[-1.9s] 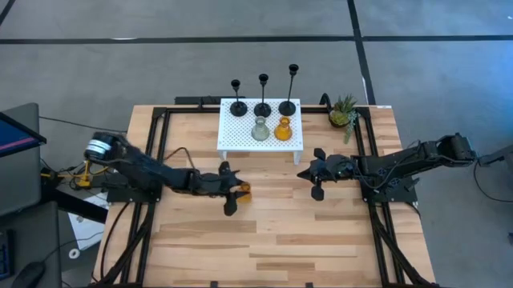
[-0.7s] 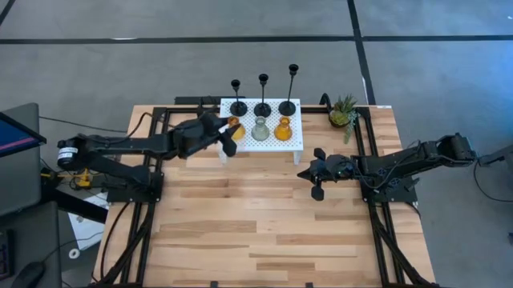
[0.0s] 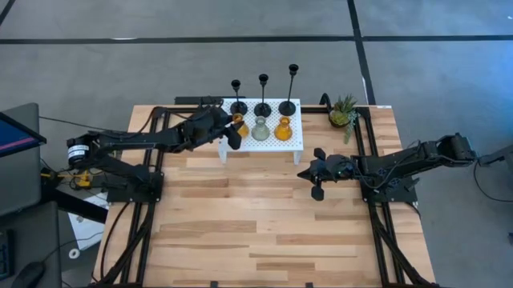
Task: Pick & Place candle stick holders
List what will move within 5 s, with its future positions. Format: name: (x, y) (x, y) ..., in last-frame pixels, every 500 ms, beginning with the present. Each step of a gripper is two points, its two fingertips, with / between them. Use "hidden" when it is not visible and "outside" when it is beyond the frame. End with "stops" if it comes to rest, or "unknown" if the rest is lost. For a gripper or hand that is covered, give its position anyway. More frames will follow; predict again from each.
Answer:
robot's left gripper: (239, 117)/(244, 122) (240, 119)/(245, 124) (240, 120)/(245, 125) (239, 121)/(244, 127) (238, 118)/(244, 126) (230, 114)/(238, 124) (223, 134)/(226, 140) (221, 149)/(221, 149) (214, 146)/(214, 146) stops
robot's right gripper: (297, 175)/(297, 175) (297, 175)/(297, 175) (297, 175)/(297, 175) (297, 175)/(297, 175) (297, 175)/(297, 175) (298, 176)/(298, 176) (296, 175)/(296, 175) (289, 161)/(289, 161) (276, 143)/(276, 143) (269, 134)/(269, 134) (271, 128)/(271, 128)

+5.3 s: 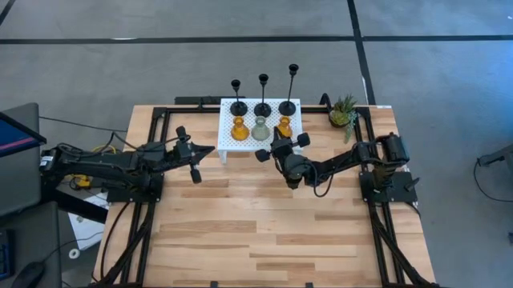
robot's right gripper: (275, 127)/(275, 127) (281, 126)/(281, 126) (282, 129)/(282, 129) (261, 136)/(261, 136) (255, 132)/(255, 132) (255, 128)/(255, 128) (259, 126)/(259, 126) (260, 125)/(260, 125) (268, 135)/(268, 135) (273, 126)/(273, 126) (280, 124)/(280, 124)

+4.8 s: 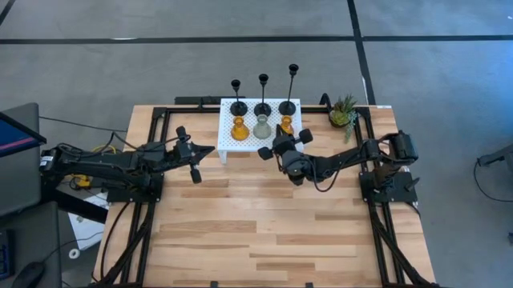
robot's left gripper: (214, 147)/(215, 147) (214, 147)/(215, 147) (214, 147)/(215, 147) (214, 147)/(215, 147) (233, 151)/(233, 152) (247, 137)/(247, 137) (248, 131)/(248, 131) (243, 126)/(243, 126) (244, 129)/(244, 129) (238, 151)/(238, 152) (225, 158)/(225, 158)
robot's right gripper: (277, 125)/(277, 125) (282, 123)/(282, 123) (281, 134)/(281, 134) (305, 145)/(305, 145) (301, 150)/(301, 150) (303, 146)/(303, 146) (303, 146)/(303, 146) (303, 146)/(303, 146) (303, 146)/(303, 146) (297, 154)/(297, 154) (295, 155)/(295, 155)

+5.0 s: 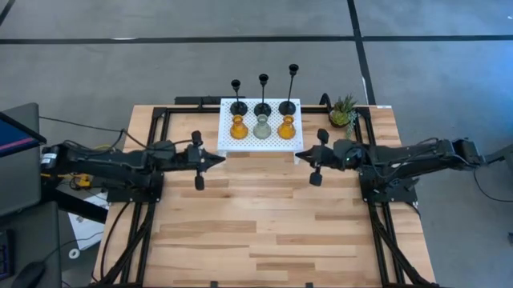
robot's left gripper: (225, 158)/(225, 158) (214, 147)/(214, 147) (198, 147)/(198, 147) (199, 148)/(199, 149) (199, 148)/(199, 149) (199, 149)/(199, 149) (199, 149)/(199, 149) (200, 151)/(200, 151) (199, 150)/(199, 151) (204, 159)/(204, 159) (206, 162)/(206, 162)
robot's right gripper: (295, 155)/(295, 155) (305, 149)/(305, 149) (311, 147)/(311, 147) (312, 149)/(312, 149) (325, 140)/(325, 140) (334, 136)/(334, 136) (326, 145)/(326, 145) (322, 162)/(322, 162) stops

